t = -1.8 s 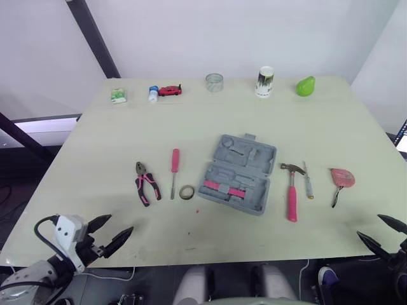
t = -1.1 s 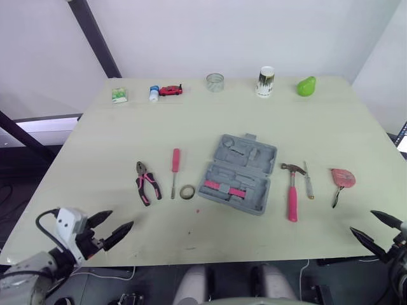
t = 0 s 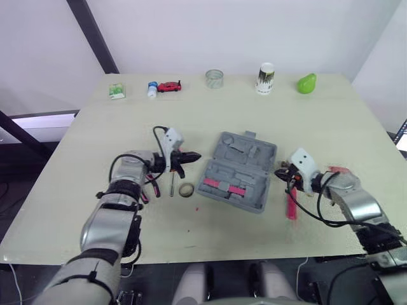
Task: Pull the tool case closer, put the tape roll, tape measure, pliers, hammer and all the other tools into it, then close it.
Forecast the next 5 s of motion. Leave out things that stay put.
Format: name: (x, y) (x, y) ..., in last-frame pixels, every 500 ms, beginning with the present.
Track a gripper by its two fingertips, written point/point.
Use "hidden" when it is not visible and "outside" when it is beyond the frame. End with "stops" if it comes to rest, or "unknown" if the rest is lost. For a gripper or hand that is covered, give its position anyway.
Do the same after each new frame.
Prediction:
grey tool case: (237, 175) (236, 172) (233, 172) (232, 173) (234, 181) (235, 192) (235, 210) (232, 224) (233, 226) (234, 227) (235, 230)
dark tape roll: (186, 192) (186, 192) (186, 192) (186, 192) (185, 192) (184, 199) (180, 214) (175, 223) stops
left gripper: (200, 154)/(202, 156) (203, 160)/(205, 161) (203, 159)/(205, 161) (205, 159)/(207, 160) (205, 172)/(206, 174) (204, 187)/(205, 188) (201, 206)/(201, 207) (197, 220)/(197, 221) (200, 219)/(200, 220) stops
right gripper: (275, 171)/(274, 173) (266, 173)/(265, 174) (263, 172)/(261, 173) (261, 172)/(261, 173) (263, 179)/(262, 180) (264, 186)/(263, 188) (264, 201)/(264, 202) (262, 214)/(262, 215) (265, 219)/(265, 220) (266, 220)/(266, 222) (266, 222)/(266, 223)

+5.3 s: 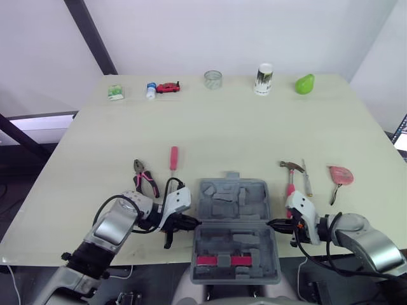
left gripper: (201, 222)/(201, 224) (201, 224)/(201, 225) (201, 224)/(201, 225) (202, 223)/(202, 224) (203, 222)/(203, 223) (196, 216)/(197, 218) (170, 190)/(172, 192) (111, 212)/(124, 217) (76, 225)/(96, 237) (134, 208)/(146, 236) (157, 219)/(158, 257)
right gripper: (266, 223)/(266, 224) (266, 224)/(266, 225) (266, 223)/(266, 224) (267, 221)/(267, 222) (268, 220)/(268, 221) (277, 218)/(277, 219) (310, 203)/(309, 205) (363, 228)/(356, 228) (397, 240)/(384, 243) (352, 203)/(340, 229) (316, 200)/(316, 237)

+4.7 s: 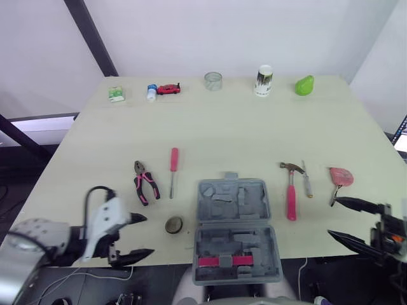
dark tape roll: (174, 223) (177, 222) hidden hidden hidden hidden (214, 186) (213, 187) (212, 187) (211, 186) (209, 184)
left gripper: (148, 219)/(155, 250) (164, 219)/(160, 262) (173, 219)/(167, 257) (172, 210)/(167, 237) (172, 201)/(168, 217) (196, 190)/(193, 203) (219, 181)/(217, 193) (218, 181)/(215, 193) (218, 181)/(215, 193) (216, 180)/(214, 192) (215, 179)/(213, 191)
right gripper: (334, 199)/(328, 231) (305, 200)/(309, 241) (299, 199)/(303, 241) (295, 199)/(301, 243) (292, 199)/(299, 244) (300, 192)/(306, 235) (310, 185)/(313, 226) (315, 184)/(317, 224) (315, 186)/(316, 225) stops

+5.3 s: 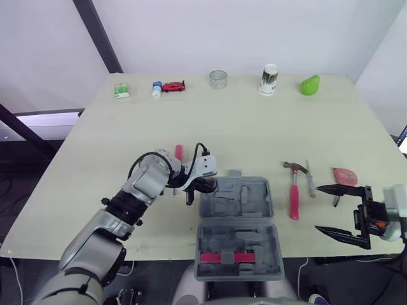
left gripper: (215, 179)/(214, 191) (215, 180)/(215, 194) (221, 174)/(222, 186) (218, 171)/(219, 178) (212, 173)/(213, 178) (217, 177)/(218, 186) (218, 180)/(218, 190) (207, 186)/(208, 196) (152, 207)/(161, 214) (97, 228)/(115, 232) (109, 212)/(132, 224)
right gripper: (315, 187)/(314, 226) (315, 187)/(314, 226) (311, 187)/(309, 225) (305, 186)/(301, 223) (300, 186)/(292, 221) (299, 187)/(291, 221) (299, 187)/(290, 221) (307, 190)/(296, 222) (347, 204)/(329, 227) (386, 218)/(361, 231) (387, 209)/(359, 217)

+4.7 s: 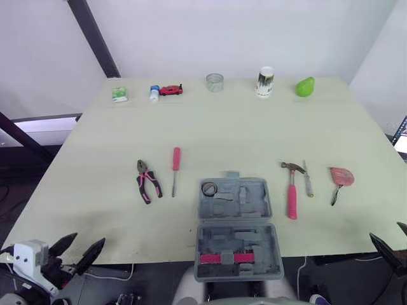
pink tape measure: (342, 177) (342, 177) (342, 177) (340, 176) (338, 174) (335, 186) (326, 211) (319, 228) stops
left gripper: (78, 233)/(105, 238) (130, 198)/(149, 215) (180, 169)/(191, 197) (208, 167)/(212, 203) (215, 168)/(217, 206) (216, 171)/(218, 209) (220, 174)/(220, 215) (223, 178)/(221, 219) (222, 182)/(217, 225) (222, 189)/(213, 234) (222, 194)/(211, 241)
right gripper: (397, 222)/(369, 233) (380, 201)/(352, 206) (361, 185)/(336, 185) (343, 187)/(330, 185) (340, 186)/(333, 185) (335, 200)/(331, 200) (323, 227)/(320, 228) (321, 245)/(313, 255) (329, 234)/(317, 259) (327, 216)/(322, 245) (321, 216)/(317, 243)

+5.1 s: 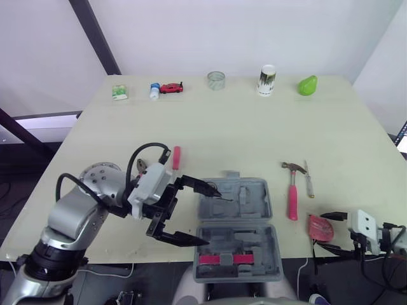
pink tape measure: (320, 229) (319, 228) (306, 205) (268, 182) (255, 190) stops
left gripper: (222, 195)/(210, 243) (218, 197)/(206, 243) (203, 180)/(202, 222) (186, 183)/(187, 219) (182, 180)/(185, 217) (182, 176)/(185, 212) stops
right gripper: (320, 215)/(316, 243) (320, 217)/(316, 241) (305, 193)/(303, 219) (267, 172)/(267, 193) (256, 180)/(255, 200) (255, 180)/(255, 201) (256, 177)/(254, 201) (262, 173)/(261, 195) (259, 167)/(255, 183) (256, 168)/(252, 181) (253, 174)/(249, 187)

